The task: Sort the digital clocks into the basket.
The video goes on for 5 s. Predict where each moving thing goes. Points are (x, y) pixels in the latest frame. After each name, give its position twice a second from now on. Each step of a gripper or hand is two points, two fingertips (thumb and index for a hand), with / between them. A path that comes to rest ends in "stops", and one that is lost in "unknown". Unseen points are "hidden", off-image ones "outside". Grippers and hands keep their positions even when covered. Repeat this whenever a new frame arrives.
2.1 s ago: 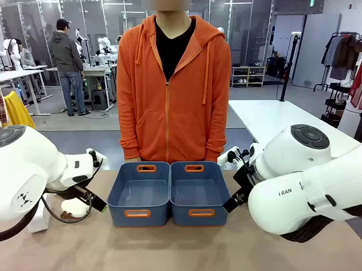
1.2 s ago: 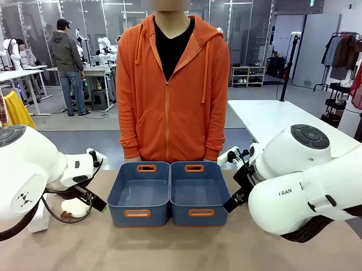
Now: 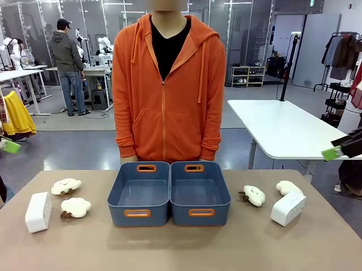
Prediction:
white cloud plush toy: (66, 186) (66, 186) (72, 186) (95, 178) (133, 166) (194, 175) (201, 193) stops
hand on the left: (136, 168)/(131, 174) (134, 158)/(128, 164) (101, 176)/(85, 183) (106, 178)/(90, 182) (141, 161)/(127, 174) (199, 168)/(191, 185) (196, 166)/(192, 175) (157, 155)/(155, 162) outside outside (156, 167)/(153, 174)
hand on the right: (200, 169)/(204, 175) (200, 169)/(204, 175) (202, 167)/(207, 174) (204, 168)/(209, 174) (212, 170)/(215, 176) (217, 167)/(220, 173) (213, 161)/(216, 167) (210, 158)/(214, 164) (212, 160)/(217, 166) (218, 163)/(223, 169) (227, 174)/(232, 180)
robot's right gripper: (334, 146)/(326, 156) (339, 146)/(330, 155) (339, 146)/(330, 155) (339, 146)/(330, 155) (339, 146)/(330, 155) (339, 146)/(330, 155) (331, 150)/(331, 170) (284, 170)/(302, 193) (281, 177)/(300, 198) (282, 194)/(302, 212) (285, 212)/(289, 216)

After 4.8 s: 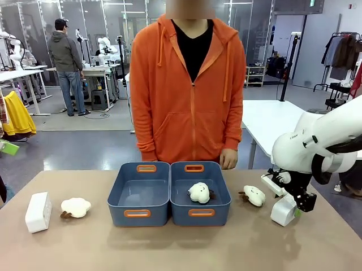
white cloud plush toy: (253, 195) (253, 195) (230, 180) (212, 175) (202, 185) (192, 195) stops
white digital clock: (288, 208) (288, 208) (334, 194) (360, 185) (359, 184) (358, 183) (280, 152) (193, 145) (157, 165) (143, 184) (145, 191)
hand on the left: (155, 169)/(151, 177) (158, 163)/(155, 171) (156, 164)/(152, 171) (154, 164)/(150, 171) outside outside outside (153, 167)/(149, 174) outside outside outside
hand on the right: (222, 165)/(225, 169) (234, 188)/(244, 198) (220, 171)/(228, 180) (211, 159)/(217, 167) (213, 155)/(215, 161) (214, 151)/(213, 155) (215, 153)/(217, 157) (222, 161)/(223, 165) (222, 168)/(225, 174) (222, 172)/(225, 178) outside
robot's right gripper: (281, 202)/(295, 215) (284, 208)/(293, 216) (315, 193)/(324, 204) outside outside (360, 182)/outside (293, 153)/(300, 167) (185, 136)/(188, 147) (146, 165)/(145, 175) (140, 184)/(137, 195) (144, 182)/(140, 200)

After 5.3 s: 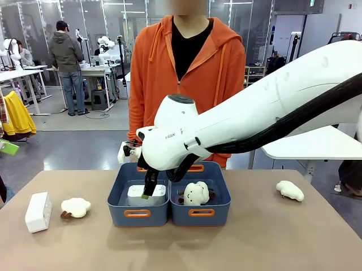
white cloud plush toy: (75, 208) (75, 208) (75, 208) (87, 192) (98, 176) (109, 160) (146, 158) (184, 175) (194, 184) (185, 182) (181, 182)
hand on the left: (137, 159)/(132, 165) (98, 172)/(94, 174) (90, 193)/(72, 200) (99, 182)/(84, 189) (108, 171)/(96, 178) (116, 160)/(108, 166) (153, 154)/(147, 164) (194, 175)/(186, 183) (206, 174)/(199, 183) (184, 151)/(182, 158) (139, 163)/(135, 169)
hand on the right: outside outside (207, 167)/(212, 173) (211, 167)/(215, 173) (215, 167)/(218, 174) (218, 168)/(222, 174) (222, 167)/(225, 174) (226, 167)/(230, 172) (230, 166)/(233, 170) (223, 165)/(225, 170) (217, 164)/(221, 169)
robot's left gripper: (16, 151)/(8, 146) (16, 151)/(8, 146) (16, 151)/(8, 146) (16, 151)/(8, 146) (16, 151)/(8, 146) (16, 151)/(8, 146) (16, 151)/(8, 146) (16, 151)/(8, 146) (16, 151)/(8, 146) (20, 150)/(7, 145) (31, 180)/(1, 178)
robot's right gripper: (148, 178)/(144, 197) (145, 180)/(141, 199) (145, 180)/(140, 199) (173, 162)/(165, 178) (185, 159)/(175, 174) (185, 159)/(175, 174) (199, 157)/(186, 169) (275, 157)/(265, 155) (311, 159)/(302, 154) (308, 161)/(298, 156) (309, 161)/(300, 156)

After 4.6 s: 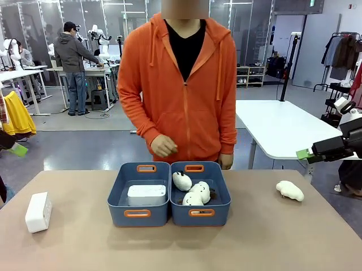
white cloud plush toy: (290, 190) (290, 190) (290, 190) (289, 191) (287, 191) (250, 165) (211, 169) (197, 184) (195, 186) stops
white digital clock: (38, 212) (38, 212) (38, 212) (38, 212) (38, 212) (31, 200) (53, 169) (97, 165) (129, 180) (135, 190) (135, 197)
hand on the left: (176, 147)/(175, 152) (130, 167)/(124, 173) (157, 164)/(153, 171) (164, 162)/(161, 167) (170, 160)/(167, 164) (164, 159)/(161, 164) (154, 159)/(150, 164) (145, 162)/(140, 168) (139, 164)/(135, 171) outside outside
hand on the right: (221, 165)/(222, 169) (216, 164)/(221, 169) (227, 167)/(231, 169) (251, 180)/(262, 187) (271, 191)/(286, 200) (240, 165)/(245, 172) (201, 165)/(204, 175) (183, 173)/(189, 185) (200, 162)/(207, 174) (235, 153)/(238, 161) (233, 160)/(236, 168)
robot's left gripper: (23, 152)/(5, 148) (36, 185)/(5, 184) (50, 195)/(19, 200) (48, 206)/(19, 213) (43, 217)/(35, 220) (42, 214)/(27, 217) (53, 165)/(43, 162) (106, 177)/(103, 169) (130, 186)/(130, 177) (133, 196)/(133, 183) (136, 192)/(135, 177)

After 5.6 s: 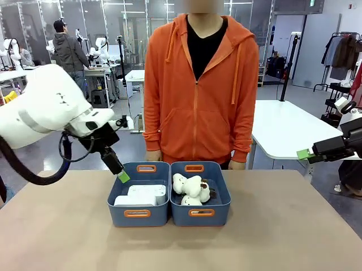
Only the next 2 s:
hand on the left: (161, 161)/(157, 168) (156, 163)/(152, 170) (146, 165)/(142, 172) (138, 167)/(134, 174) (141, 168)/(136, 175)
hand on the right: (230, 169)/(234, 176) (221, 169)/(225, 176) (211, 169)/(215, 176) (204, 170)/(208, 177) (206, 169)/(210, 176)
robot's left gripper: (127, 178)/(123, 168) (103, 154)/(102, 150) (56, 141)/(55, 143) (59, 141)/(59, 143) (59, 141)/(58, 142)

